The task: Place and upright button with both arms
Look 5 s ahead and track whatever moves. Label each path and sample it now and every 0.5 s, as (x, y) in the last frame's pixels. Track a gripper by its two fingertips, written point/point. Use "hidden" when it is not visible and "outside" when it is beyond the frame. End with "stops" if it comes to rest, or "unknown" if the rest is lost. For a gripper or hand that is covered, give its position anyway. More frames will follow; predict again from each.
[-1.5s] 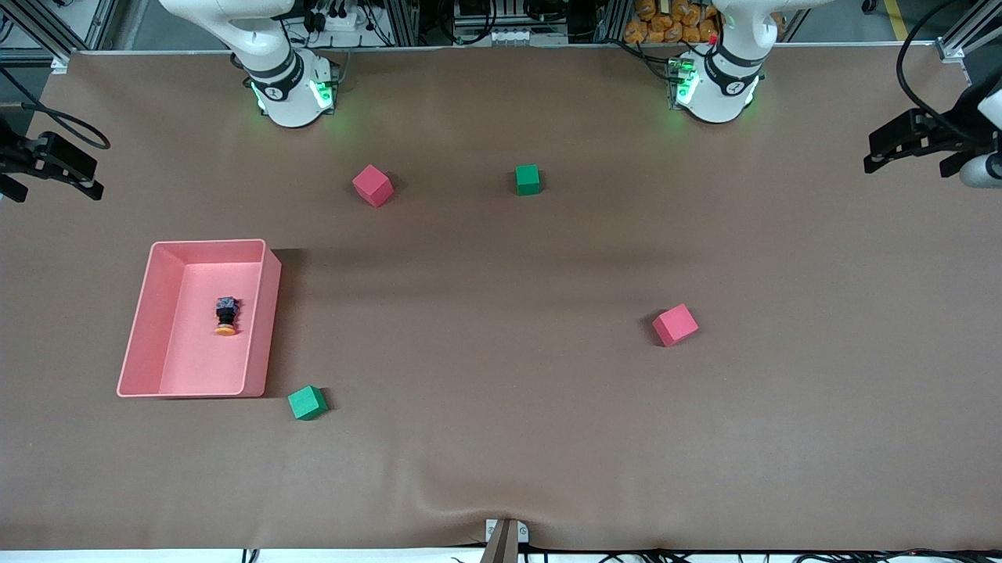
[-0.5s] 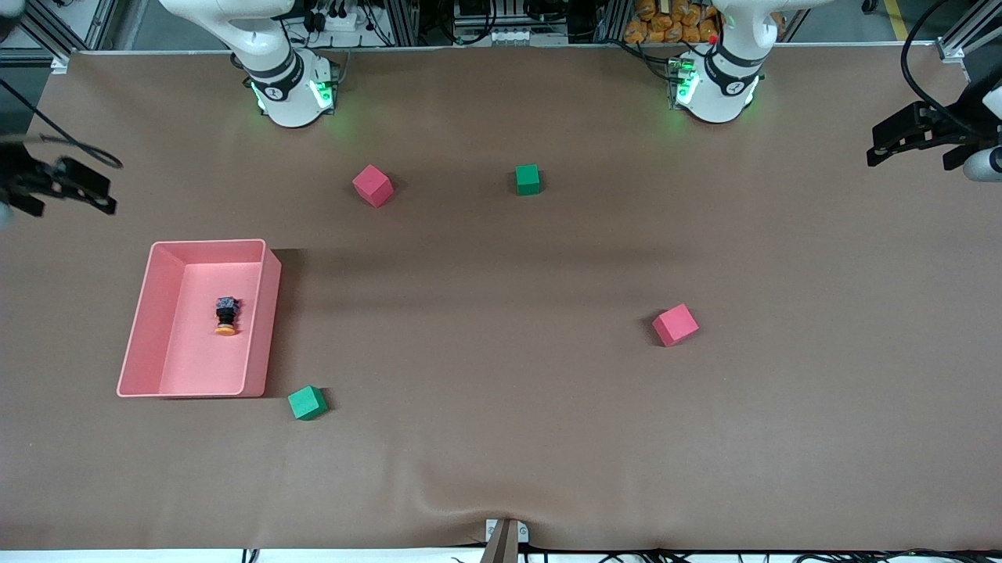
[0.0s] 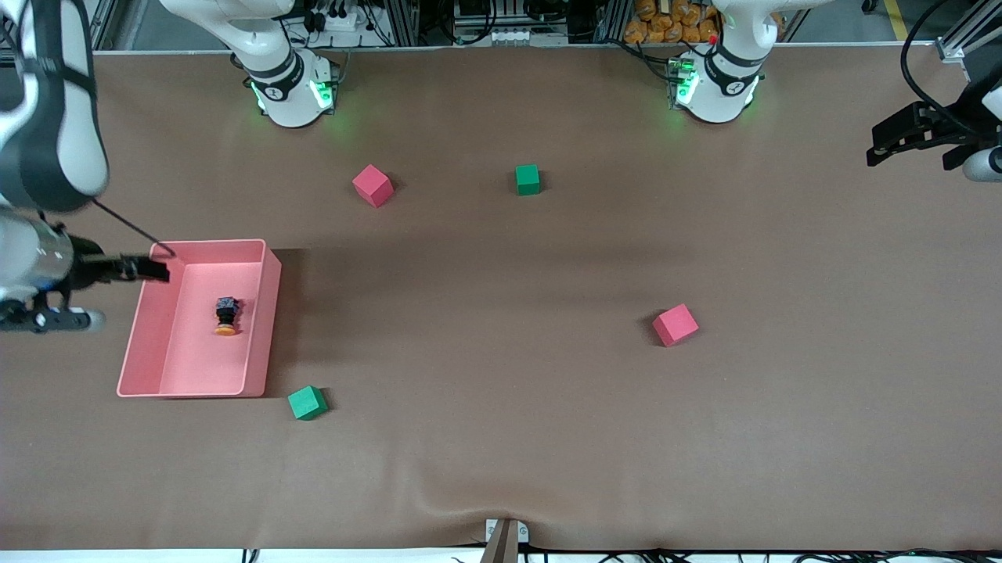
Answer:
orange-capped black push button: (227, 316) (227, 316) (227, 316) (227, 316) (227, 316) (222, 316) (196, 316) (298, 316) (450, 319) (502, 308) (526, 302)
robot's right gripper: (112, 278)/(166, 278) (159, 305)/(202, 307) (180, 315)/(221, 317) (194, 319)/(233, 321) (204, 320)/(238, 321) (215, 322)/(228, 322) (191, 324)/(206, 323) (284, 323)/(300, 323) (446, 330)/(461, 330) (505, 312)/(519, 310) (516, 308)/(533, 304)

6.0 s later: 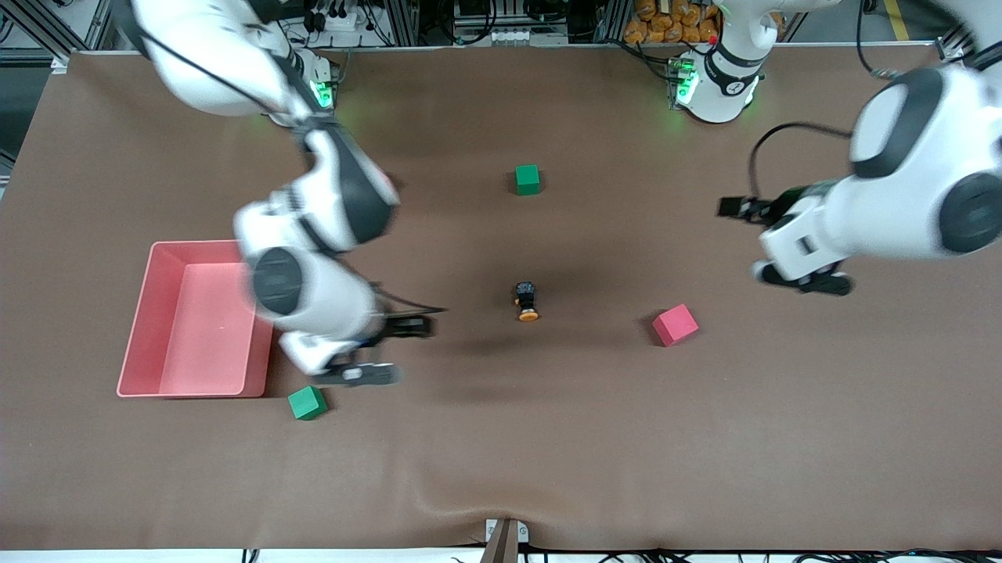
orange-capped black push button: (526, 302) (526, 302) (526, 302) (526, 302) hidden hidden hidden hidden hidden hidden (498, 316)
robot's left gripper: (723, 212)/(776, 220) (634, 238)/(684, 242) (572, 257)/(618, 258) (531, 278)/(573, 274) (512, 290)/(551, 284) (513, 292)/(547, 286) (513, 295)/(544, 289) (516, 294)/(540, 290) (519, 293)/(536, 290) (504, 297)/(521, 292) (484, 313)/(502, 307)
robot's right gripper: (375, 334)/(424, 333) (175, 294)/(230, 297) (45, 218)/(107, 230) (23, 179)/(78, 193) (24, 188)/(83, 199) (16, 194)/(77, 207) (16, 192)/(76, 205) (20, 192)/(81, 204) (17, 193)/(82, 196) stops

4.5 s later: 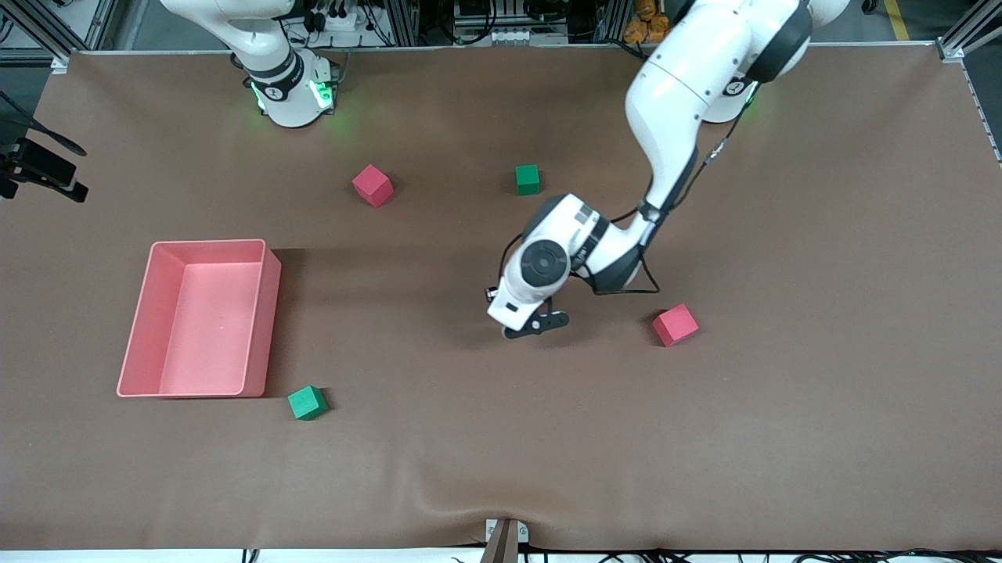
orange-capped black push button: hidden (499, 316) (479, 319) (472, 318) (466, 317) stops
robot's left gripper: (506, 296)/(523, 292) (487, 310)/(504, 305) (470, 317)/(488, 313) (461, 328)/(480, 327) (459, 332)/(478, 332) (451, 324)/(475, 325) (417, 290)/(457, 287) (432, 252)/(474, 235) (530, 221)/(585, 199) (687, 211)/(755, 194) (847, 166)/(922, 166)

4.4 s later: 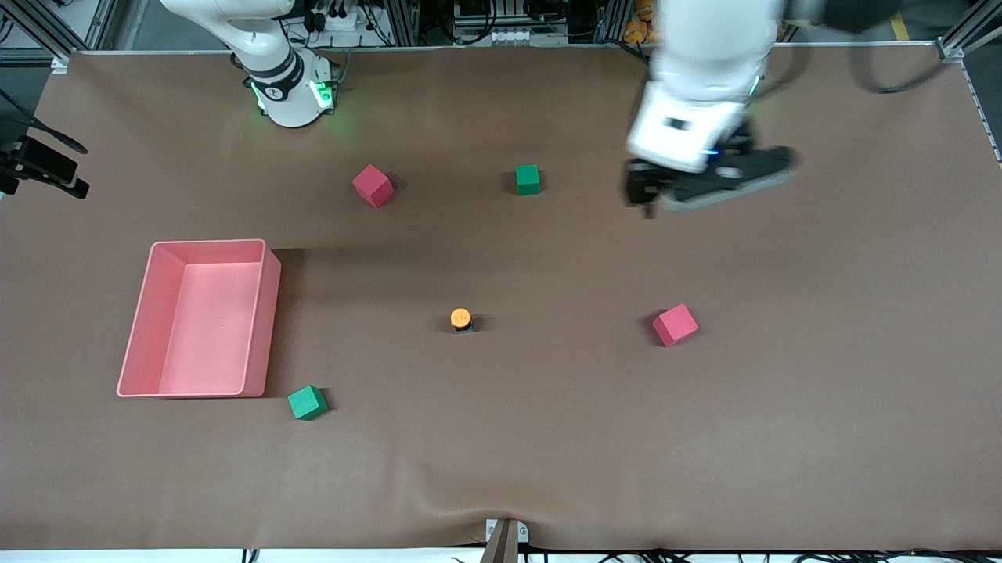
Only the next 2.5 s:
robot's left gripper: (648, 215)/(713, 195) (813, 173)/(889, 171) (899, 149)/(967, 146) (855, 141)/(920, 133) (869, 136)/(940, 127) (875, 135)/(946, 125)

